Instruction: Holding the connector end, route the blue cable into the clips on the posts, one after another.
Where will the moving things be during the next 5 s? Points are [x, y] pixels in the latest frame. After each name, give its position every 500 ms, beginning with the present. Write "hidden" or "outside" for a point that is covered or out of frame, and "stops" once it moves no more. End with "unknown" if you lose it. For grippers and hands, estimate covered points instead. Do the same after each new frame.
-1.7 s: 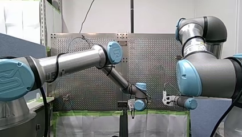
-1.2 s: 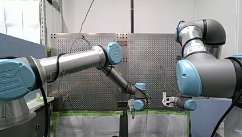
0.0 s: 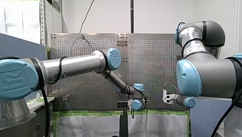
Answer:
robot's left gripper: [146, 100] [144, 96] [142, 93] [142, 93] [142, 96] [142, 96] [145, 96] [147, 102] [150, 99] stops

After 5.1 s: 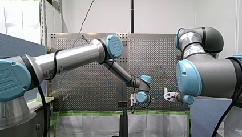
thin blue cable: [105, 75] [105, 75] [105, 75] [105, 75] [105, 75] [105, 75] [105, 75] [107, 74] [108, 72] [109, 70] [110, 70]
robot's left gripper: [150, 99] [148, 90] [148, 81] [146, 76] [142, 70] [138, 66] [132, 62] [126, 59] [120, 59] [117, 64] [117, 64]
robot's right gripper: [167, 94] [167, 94] [168, 94] [168, 94] [168, 95] [169, 96] [171, 97] [176, 92] [177, 80] [174, 74] [174, 74]

